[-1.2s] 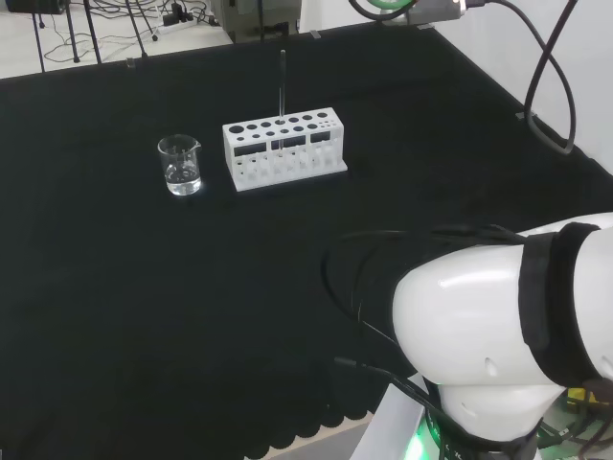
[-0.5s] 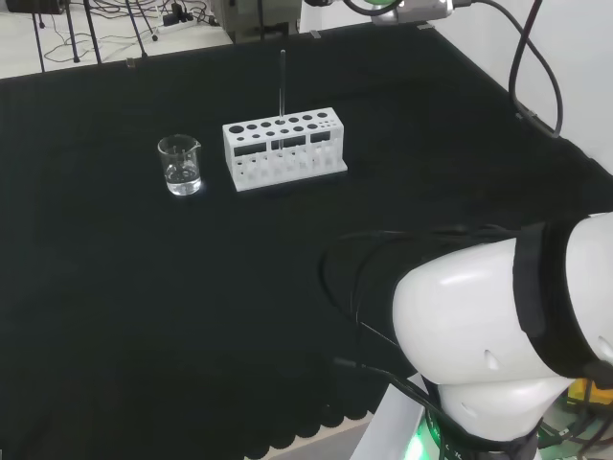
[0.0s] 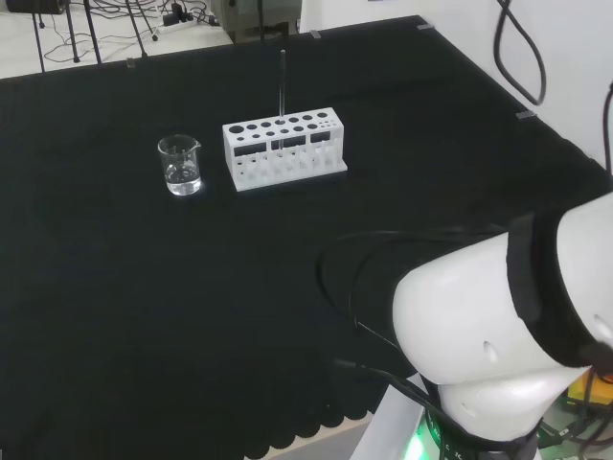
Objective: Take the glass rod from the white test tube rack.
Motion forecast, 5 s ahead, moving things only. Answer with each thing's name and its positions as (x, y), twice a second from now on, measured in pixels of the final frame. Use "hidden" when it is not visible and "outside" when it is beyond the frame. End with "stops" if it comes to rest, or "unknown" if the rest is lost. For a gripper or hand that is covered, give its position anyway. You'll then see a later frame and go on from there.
robot's hand: outside outside outside outside outside (283, 22) (285, 49) (283, 63) (269, 56) (269, 62) (282, 62)

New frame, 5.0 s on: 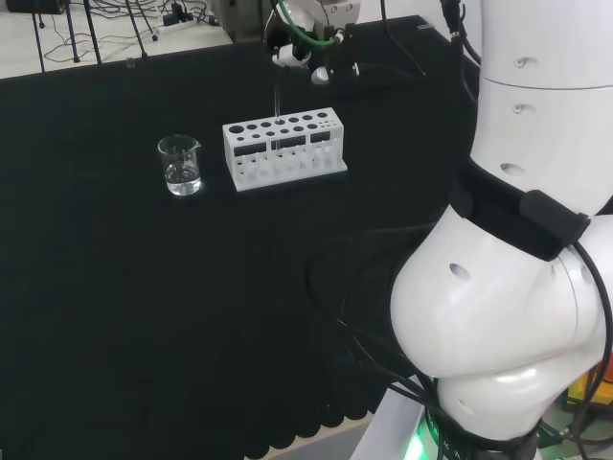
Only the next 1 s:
glass rod: (277, 104) (278, 89) (282, 71)
robot's hand: (282, 62) (286, 44) (292, 25)

